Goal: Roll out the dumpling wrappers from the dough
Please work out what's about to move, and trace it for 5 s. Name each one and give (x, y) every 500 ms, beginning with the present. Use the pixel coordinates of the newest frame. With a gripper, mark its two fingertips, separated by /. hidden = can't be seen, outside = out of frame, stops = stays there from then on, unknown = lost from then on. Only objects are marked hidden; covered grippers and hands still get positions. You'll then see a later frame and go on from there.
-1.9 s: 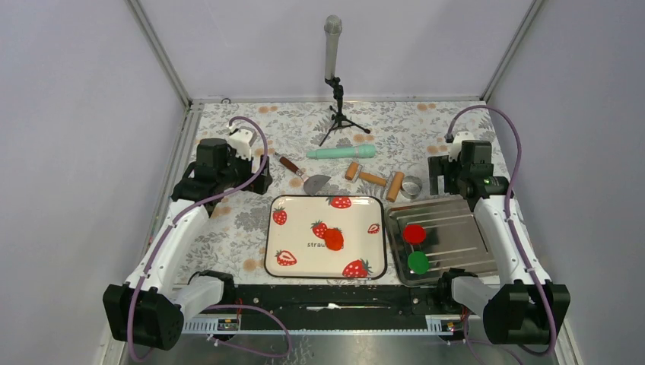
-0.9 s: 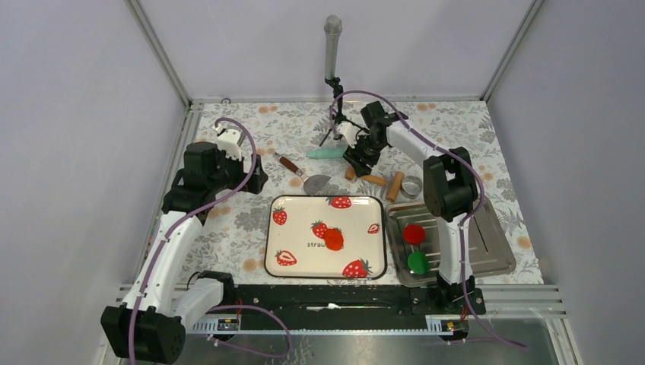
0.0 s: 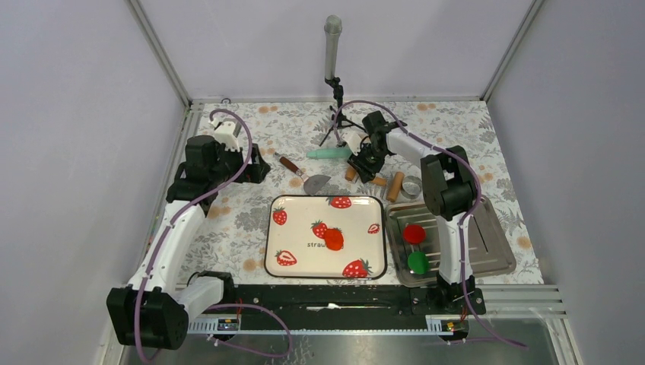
wooden double-ended roller: (377, 180) (376, 166) (369, 139) (363, 128) (363, 127) (358, 134) (347, 164) (345, 179) (349, 178) (357, 180) (387, 175)
robot's left gripper: (243, 163)/(269, 166) (251, 162)/(276, 168) (304, 135)/(323, 153) (341, 128)/(351, 136) (347, 139)/(353, 142) (348, 145)/(348, 145) (323, 178)/(323, 179) (325, 185)/(325, 186) (330, 180)/(330, 182) (333, 164)/(338, 186) (316, 173)/(326, 190)
robot's right gripper: (364, 182)/(368, 174) (366, 176)/(367, 174) (361, 120)/(366, 119) (358, 114)/(362, 114) (359, 110)/(364, 110) (357, 115)/(361, 115) (378, 143)/(387, 127) (355, 177)/(355, 160) (355, 179)/(355, 172) (361, 178)/(366, 179) (386, 174)/(391, 176)

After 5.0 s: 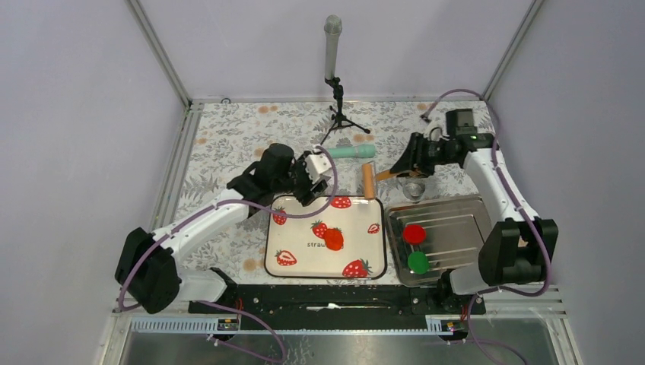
wooden double-ended roller: (391, 174) (420, 167) (432, 164) (432, 164) (430, 169) (397, 183) (367, 187) (357, 194) (359, 198) (358, 198) (351, 198)
strawberry print tray: (326, 237) (326, 237) (325, 235) (326, 219) (326, 213) stops
orange-red dough piece: (334, 239) (334, 239) (333, 238) (333, 221) (334, 215) stops
wooden-handled metal scraper: hidden (303, 175) (303, 175) (307, 163) (308, 159) hidden (308, 158) stops
robot's left gripper: (317, 176)/(325, 193) (332, 188)/(333, 200) (332, 196)/(331, 199) (338, 179)/(338, 180) (332, 177)/(333, 182) (334, 165)/(339, 183) (277, 177)/(296, 179) (258, 204)/(273, 199) (272, 210)/(273, 209) stops
robot's right gripper: (390, 172)/(395, 174) (426, 161)/(432, 164) (430, 163)/(437, 166) (430, 163)/(437, 166) (429, 164)/(435, 167) (396, 180)/(402, 182) (364, 180)/(369, 183) (355, 190)/(361, 193) (357, 196)/(362, 198) (358, 197)/(364, 199) (352, 197)/(358, 199)

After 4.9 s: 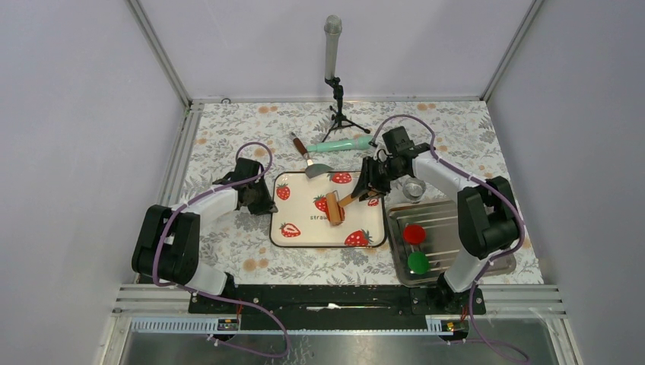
wooden double-ended roller: (353, 198) (335, 202) (329, 198) (340, 192) (350, 198) (357, 195) (365, 195) (374, 193) (380, 181) (341, 197) hidden
robot's right gripper: (353, 197)/(359, 199) (339, 202)/(345, 203) (323, 193)/(327, 193) (346, 190)/(352, 189) (353, 197)/(359, 197) (362, 194)/(369, 195) (371, 193)/(379, 195) (379, 192)/(389, 194) (390, 182)/(400, 182) (343, 199)/(343, 190) (349, 207)/(346, 198)

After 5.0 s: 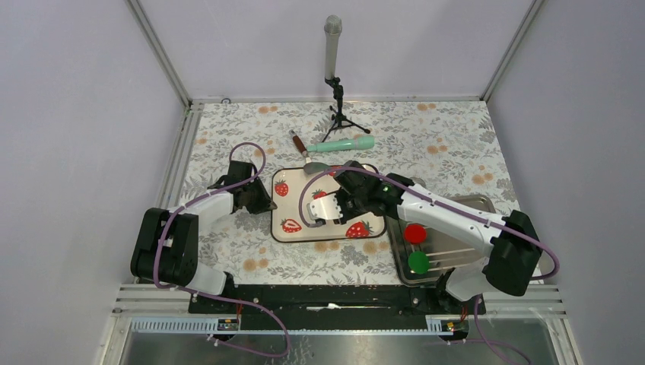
robot's right gripper: (349, 206)/(346, 197) (345, 204)/(342, 196) (339, 201)/(336, 193) (331, 186)/(330, 178) (339, 194)/(337, 185) (343, 203)/(340, 195) (342, 204)/(339, 196) (342, 205)/(339, 197) (343, 207)/(340, 199) (343, 210)/(341, 202) (344, 213)/(341, 205)

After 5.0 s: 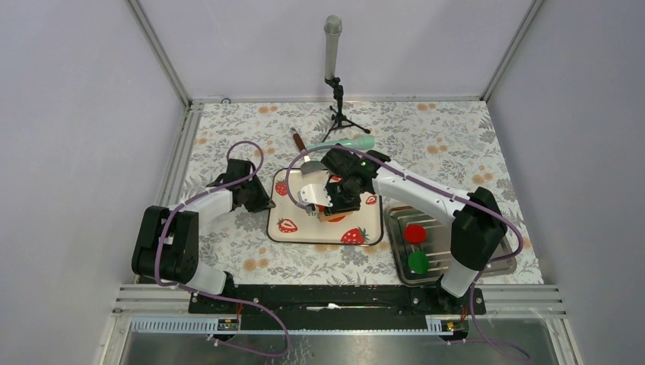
wooden double-ended roller: (337, 203) (337, 204) (338, 205) (343, 211) (355, 208) (364, 178) (358, 186) (351, 187) (339, 189) (323, 192) (327, 182)
strawberry print tray: (326, 206) (326, 206) (326, 206) (326, 206) (325, 203) (324, 197) stops
orange-red dough piece: (335, 210) (335, 210) (335, 210) (335, 210) (334, 209) (334, 200) (334, 199) stops
robot's right gripper: (344, 214)/(341, 206) (344, 215)/(341, 207) (344, 216)/(341, 208) (348, 226)/(346, 219) (356, 209)/(356, 203) (362, 176)/(368, 177) (357, 181)/(363, 184) (352, 183)/(358, 185) (341, 188)/(347, 189) (324, 193)/(329, 193) (330, 185)/(332, 178)

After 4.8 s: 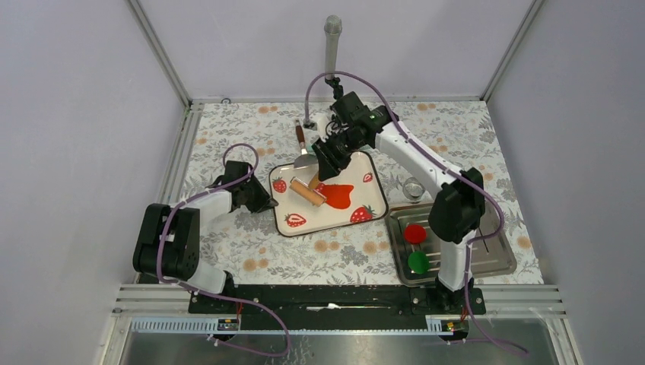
wooden double-ended roller: (317, 177) (346, 193) (345, 192) hidden hidden hidden hidden hidden hidden hidden hidden
strawberry print tray: (328, 194) (329, 192) (328, 192) (325, 191) (322, 187) (323, 188) (327, 195) (325, 211) (325, 217) stops
orange-red dough piece: (337, 196) (338, 195) (338, 195) hidden hidden hidden hidden (334, 220) (335, 222) stops
robot's left gripper: (274, 205)/(276, 203) (276, 202)/(278, 200) (276, 207)/(278, 206) (276, 207)/(278, 206) (275, 206)/(277, 205) (275, 206)/(277, 205) (276, 211)/(278, 211) (272, 213)/(274, 213) (271, 219)/(273, 219) stops
robot's right gripper: (320, 180)/(323, 175) (351, 199)/(351, 191) (346, 191)/(345, 183) (345, 196)/(344, 188) (341, 191)/(341, 183) (340, 190)/(340, 182) (344, 205)/(344, 196) (341, 198)/(341, 189) (337, 203)/(336, 195) (335, 216)/(333, 207) (332, 211)/(331, 203)

